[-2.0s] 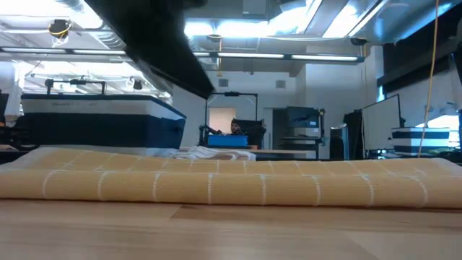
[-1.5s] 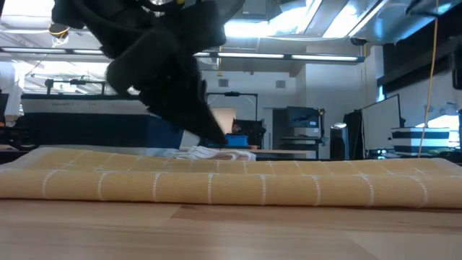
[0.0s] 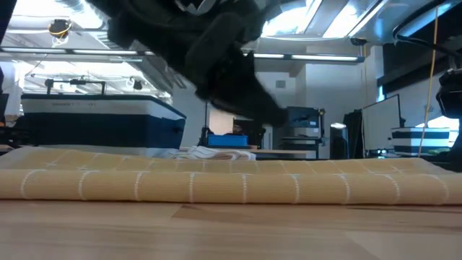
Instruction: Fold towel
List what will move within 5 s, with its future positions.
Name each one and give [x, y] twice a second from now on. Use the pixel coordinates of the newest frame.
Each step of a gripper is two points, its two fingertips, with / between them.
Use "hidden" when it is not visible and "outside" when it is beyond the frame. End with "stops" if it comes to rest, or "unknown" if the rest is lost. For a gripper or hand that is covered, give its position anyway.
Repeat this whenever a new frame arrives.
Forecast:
yellow checked towel: [230, 178] [230, 178] [231, 178] [237, 176] [245, 171] [260, 165] [263, 163] [262, 163] [254, 161] [241, 158] [239, 150]
robot's left gripper: [280, 120]/[284, 118] [387, 153]/[403, 156] [392, 183]/[408, 188] [392, 184]/[408, 190] [309, 129]/[313, 131] [314, 186]/[319, 196] [310, 123]/[316, 125] [216, 195]/[214, 204] [241, 195]/[242, 203] [184, 122]/[178, 123] [148, 179]/[143, 183]
robot's right gripper: [449, 168]/[461, 190] [446, 165]/[457, 187] [444, 168]/[453, 185] [442, 169]/[442, 171] [408, 125]/[408, 126] [365, 99]/[365, 101] [343, 85]/[343, 86] [340, 83]/[340, 85] [280, 78]/[280, 80] [270, 82]/[270, 84] [244, 70]/[245, 72]

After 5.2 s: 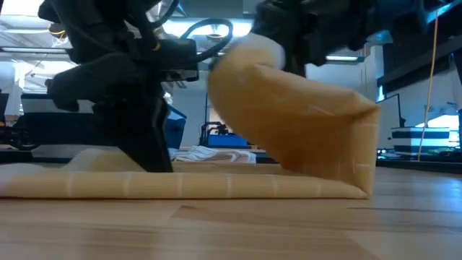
yellow checked towel: [238, 147] [227, 149] [214, 152] [204, 156] [203, 156] [188, 164] [173, 172] [178, 172] [197, 173] [291, 174] [373, 173]
robot's left gripper: [168, 175]/[163, 178] [127, 112]/[120, 107] [99, 178]/[92, 181] [106, 174]/[99, 176] [86, 122]/[77, 117] [85, 92]/[77, 84] [149, 77]/[145, 64] [115, 177]/[112, 180] [136, 137]/[130, 134] [129, 116]/[123, 114] [131, 116]/[125, 113]
robot's right gripper: [214, 72]/[215, 74] [197, 69]/[198, 71] [170, 78]/[171, 80] [134, 83]/[136, 86] [132, 80]/[135, 85] [117, 45]/[138, 89] [188, 65]/[198, 96] [234, 189]/[236, 185] [230, 132]/[233, 139] [288, 188]/[279, 181] [375, 127]/[360, 122]

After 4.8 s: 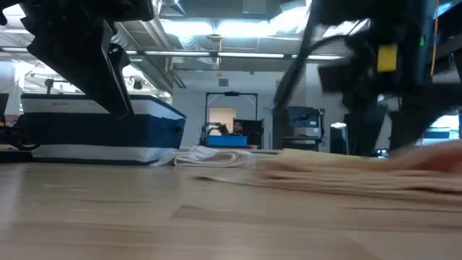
yellow checked towel: [375, 175] [368, 170] [361, 166] [356, 163] [351, 162] stops
gray checked towel: hidden hidden hidden hidden hidden hidden hidden hidden [11, 133] [48, 102] [95, 108]
robot's left gripper: [130, 116]/[123, 113] [126, 115]/[119, 112] [132, 112]/[126, 108] [132, 112]/[126, 108] [124, 95]/[116, 89] outside outside outside outside outside outside
robot's right gripper: [390, 167]/[365, 157] [403, 161]/[384, 156] [367, 178]/[359, 171] [350, 167]/[346, 159] [347, 126]/[347, 123] [304, 63]/[301, 76] [296, 92]/[294, 99] [295, 91]/[293, 98] [294, 91]/[292, 98] [274, 60]/[272, 72] [263, 57]/[265, 69]

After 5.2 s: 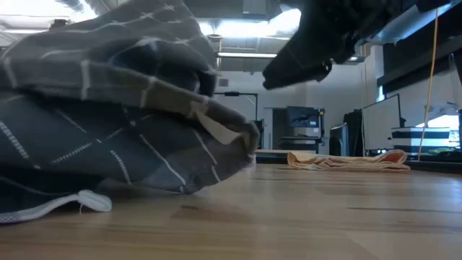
gray checked towel: [114, 116] [123, 130] [128, 144] [128, 148] [128, 142] [127, 131] [127, 122] [128, 116] [129, 111] [135, 106] [162, 101]
robot's left gripper: [162, 7]/[162, 6] [178, 36]/[178, 36] [168, 19]/[165, 2] [72, 66]/[12, 48] [78, 144]/[41, 157] [97, 120]/[93, 121] outside outside outside stops
robot's right gripper: [265, 76]/[266, 86] [269, 82]/[266, 92] [274, 91]/[271, 98] [276, 99]/[272, 106] [276, 100]/[272, 106] [277, 100]/[273, 106] [306, 84]/[295, 94] [250, 44]/[247, 62] [214, 127]/[216, 135] [205, 156]/[205, 159] [192, 136]/[192, 139]

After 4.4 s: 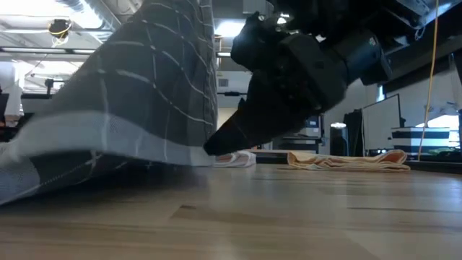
gray checked towel: [130, 107] [157, 102] [184, 97] [274, 83] [266, 90] [273, 91] [267, 94] [267, 97] [249, 125] [252, 139] [253, 145]
robot's left gripper: outside outside outside outside outside outside outside outside [102, 83]/[102, 83] [115, 140]/[112, 140] [90, 104]/[80, 101]
robot's right gripper: [207, 148]/[207, 152] [190, 147]/[190, 152] [269, 74]/[269, 74] outside outside outside outside [381, 34]/[381, 34] [381, 90]/[381, 90] [382, 114]/[382, 114] [380, 114]/[380, 114]

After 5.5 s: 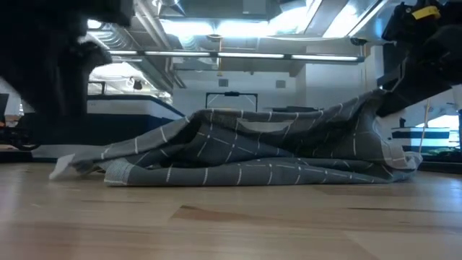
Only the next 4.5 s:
gray checked towel: [253, 147] [254, 147] [257, 147] [254, 115] [249, 92] [239, 86] [268, 86] [327, 102] [348, 108] [333, 135]
robot's left gripper: [80, 126]/[62, 126] [82, 173]/[71, 183] [84, 168]/[83, 169] outside outside outside outside outside outside [241, 64]/[243, 57]
robot's right gripper: [379, 114]/[379, 114] [378, 114]/[378, 114] [378, 114]/[378, 114] outside outside outside outside outside outside [318, 39]/[318, 39]

